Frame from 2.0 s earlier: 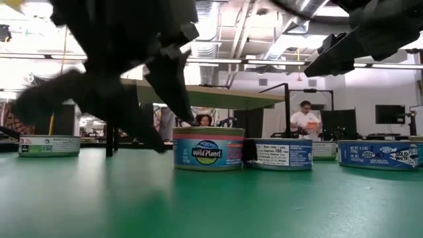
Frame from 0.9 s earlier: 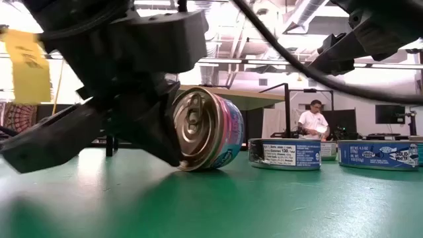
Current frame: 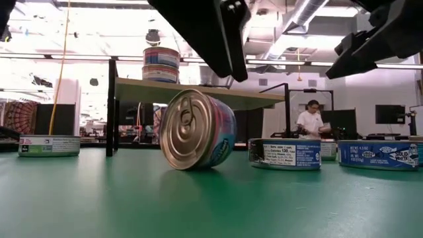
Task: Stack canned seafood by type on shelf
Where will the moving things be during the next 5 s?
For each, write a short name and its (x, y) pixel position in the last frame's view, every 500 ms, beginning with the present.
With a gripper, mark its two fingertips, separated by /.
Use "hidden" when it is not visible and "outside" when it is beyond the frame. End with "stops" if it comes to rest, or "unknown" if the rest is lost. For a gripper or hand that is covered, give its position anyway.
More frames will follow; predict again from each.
blue and pink Wild Planet can: (198, 130) (188, 130) (169, 130) (157, 107) (170, 50) (180, 6) (176, 10) (163, 22) (165, 31) (165, 37) (163, 39)
robot's left gripper: (242, 78)/(227, 74) (223, 113)/(202, 107) (187, 119)/(162, 118) (175, 114)/(153, 113) (205, 14)/(199, 2) (184, 5)/outside (177, 9)/outside (164, 24)/(165, 11) (166, 39)/(170, 25) (167, 41)/(170, 26) (163, 49)/(169, 29)
robot's right gripper: (353, 60)/(327, 75) (351, 62)/(326, 75) (351, 60)/(326, 74) (350, 59)/(325, 73) (352, 53)/(325, 69) (349, 48)/(323, 65) (350, 46)/(323, 63) (344, 43)/(319, 60) stops

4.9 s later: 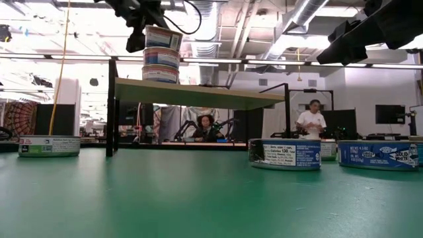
blue can with nutrition label: (285, 154) (285, 154) (285, 154) (285, 154) (272, 154) (257, 154) (241, 154) (238, 154) (238, 154) (238, 154) (244, 154)
robot's left gripper: (163, 48)/(169, 30) (163, 38)/(168, 20) outside (108, 23)/(86, 9) (161, 85)/(149, 100) (223, 65)/(219, 73) (213, 111)/(210, 123) (225, 80)/(232, 90) (236, 15)/(248, 9) (227, 47)/(234, 49) (203, 89)/(208, 92)
robot's right gripper: (345, 41)/(319, 59) (345, 41)/(319, 59) (324, 51)/(306, 65) (321, 50)/(304, 64) (327, 99)/(310, 103) (314, 146)/(297, 139) (283, 127)/(270, 125) (281, 117)/(267, 118) (255, 55)/(247, 68) (262, 98)/(253, 103) (256, 106)/(250, 109)

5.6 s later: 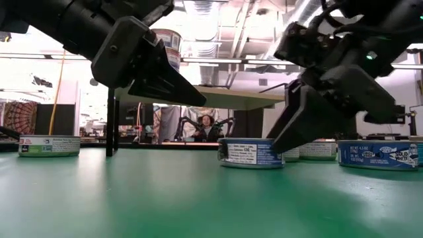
blue can with nutrition label: (251, 153) (252, 153) (252, 153) (253, 152) (256, 142) (260, 133) (252, 109) (238, 74) (212, 51) (202, 72) (201, 83)
robot's left gripper: (201, 94)/(206, 98) (200, 95)/(205, 100) (200, 95)/(204, 101) (200, 96)/(204, 101) (198, 98)/(202, 104) (198, 98)/(202, 104) (190, 68)/(193, 67) (163, 64)/(155, 47) (135, 42)/(125, 24) stops
robot's right gripper: (278, 151)/(272, 142) (296, 139)/(283, 124) (279, 133)/(274, 126) (279, 146)/(269, 130) (274, 147)/(274, 146) (270, 121)/(270, 121) (273, 97)/(273, 97) (240, 51)/(240, 51) (211, 33)/(211, 33) (200, 56)/(200, 56) (202, 65)/(202, 58)

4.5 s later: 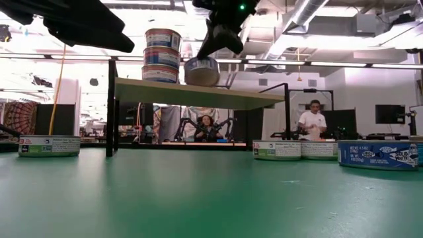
blue can with nutrition label: (202, 72) (201, 83) stops
robot's left gripper: (135, 41)/(126, 24) (135, 41)/(126, 25) (136, 54)/(129, 45) (142, 58)/(138, 49) (142, 59)/(137, 51) (143, 58)/(139, 51) (142, 60)/(138, 54) stops
robot's right gripper: (200, 56)/(200, 56) (202, 65)/(202, 58) (263, 69)/(258, 66) (285, 138)/(280, 132) (286, 149)/(281, 141) (284, 145)/(284, 145) (280, 109)/(280, 108) (291, 150)/(282, 137) (285, 150)/(285, 150) (280, 117)/(280, 117) (291, 130)/(287, 123)

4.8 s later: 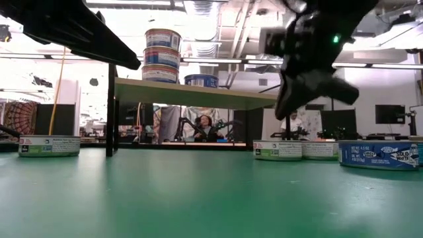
green and white can: (278, 150) (278, 150) (270, 153) (269, 153) (273, 153) (271, 153) stops
blue Solid White tuna can: (378, 155) (378, 155) (378, 155) (378, 155) (378, 155) (378, 155) (378, 155) (410, 155) stops
robot's left gripper: (141, 60)/(137, 54) (140, 63)/(135, 56) (155, 68)/(152, 56) (187, 71)/(187, 57) (216, 93)/(219, 86) (228, 75)/(229, 61) (242, 109)/(246, 102) (234, 110)/(236, 109) (230, 116)/(231, 117) (233, 113)/(226, 109) (237, 105)/(234, 110)
robot's right gripper: (280, 119)/(277, 114) (298, 144)/(294, 137) (282, 137)/(277, 132) (283, 143)/(282, 138) (298, 122)/(296, 119) (299, 123)/(298, 125) (293, 150)/(293, 151) (300, 158)/(300, 158) (301, 120)/(301, 119) (296, 114)/(293, 114) (302, 123)/(299, 124)

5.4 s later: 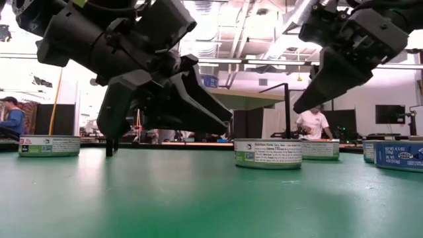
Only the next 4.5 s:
green and white can: (268, 153) (268, 153) (268, 153) (269, 153) (268, 148) (264, 133) (266, 131) (269, 132) stops
robot's left gripper: (230, 114)/(226, 126) (231, 113)/(227, 124) (239, 104)/(236, 116) (260, 128)/(256, 143) (263, 151)/(262, 155) (243, 168)/(243, 168) (219, 129)/(219, 130) (251, 60)/(244, 68) (253, 62)/(241, 71) (220, 96)/(208, 110)
robot's right gripper: (296, 107)/(294, 109) (289, 104)/(287, 106) (304, 93)/(301, 96) (324, 107)/(319, 108) (325, 69)/(320, 74) (308, 99)/(303, 102) (311, 102)/(306, 105) (360, 119)/(345, 122) (323, 90)/(311, 97) (303, 59)/(295, 72)

